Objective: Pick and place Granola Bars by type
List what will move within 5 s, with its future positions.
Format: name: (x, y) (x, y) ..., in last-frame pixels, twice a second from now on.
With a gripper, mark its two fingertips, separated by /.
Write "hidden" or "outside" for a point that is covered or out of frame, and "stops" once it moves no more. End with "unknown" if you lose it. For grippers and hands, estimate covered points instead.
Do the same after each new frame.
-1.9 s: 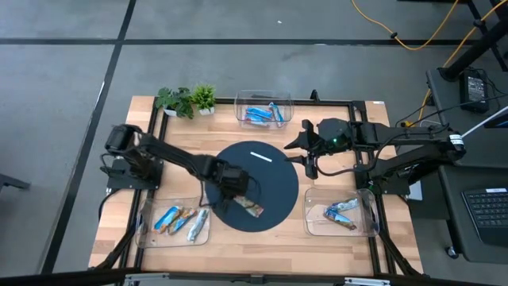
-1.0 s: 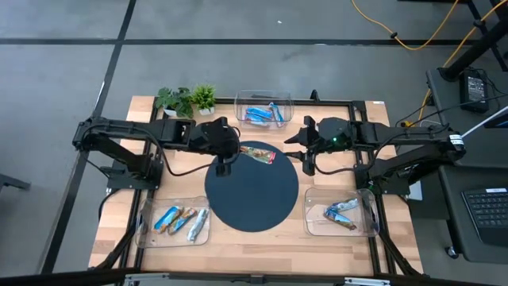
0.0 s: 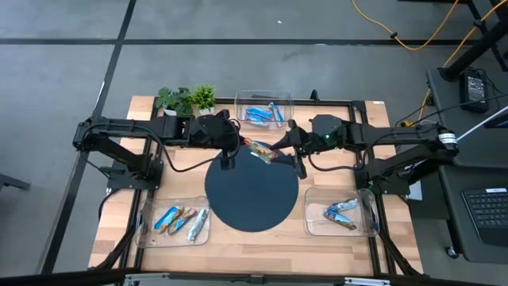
red and tan granola bar: (260, 150) (259, 150) (260, 151) (261, 148) (262, 145) (260, 138) (268, 130) (287, 94) (281, 75) (274, 89) (271, 101)
robot's left gripper: (247, 141)/(247, 141) (248, 141)/(248, 141) (250, 140)/(250, 140) (252, 136)/(252, 136) (251, 134)/(251, 134) (248, 126)/(249, 132) (242, 117)/(245, 129) (246, 127)/(248, 138) stops
robot's right gripper: (271, 160)/(270, 149) (269, 156)/(268, 149) (272, 160)/(270, 147) (272, 160)/(270, 148) (271, 155)/(271, 151) (269, 147)/(269, 146) (274, 140)/(274, 139) (295, 97)/(295, 97) (286, 86)/(287, 86) (277, 91)/(277, 90) (275, 107)/(275, 107)

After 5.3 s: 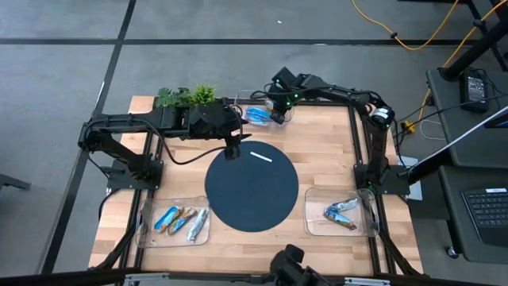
robot's left gripper: (248, 123)/(251, 134) (248, 123)/(251, 134) (248, 123)/(251, 134) (239, 124)/(241, 135) (199, 126)/(199, 127) (207, 151)/(207, 151) (199, 148)/(199, 148) (203, 162)/(203, 162) (202, 154)/(202, 154) stops
robot's right gripper: (273, 112)/(273, 111) (272, 114)/(272, 114) (272, 115)/(273, 112) (268, 108)/(270, 102) (309, 121)/(309, 121) (327, 155)/(327, 155) (333, 154)/(333, 154) (334, 157)/(334, 157) (334, 158)/(334, 158) (328, 154)/(328, 153) (322, 161)/(322, 161)

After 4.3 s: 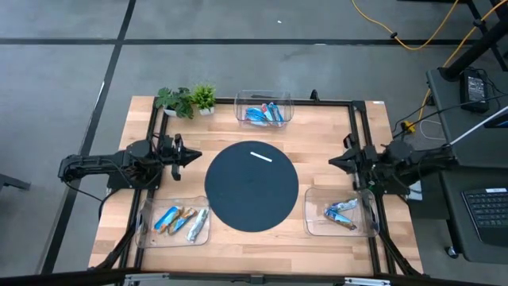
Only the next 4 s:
robot's right gripper: (330, 161)/(330, 161) (324, 155)/(324, 155) (319, 162)/(319, 162) stops

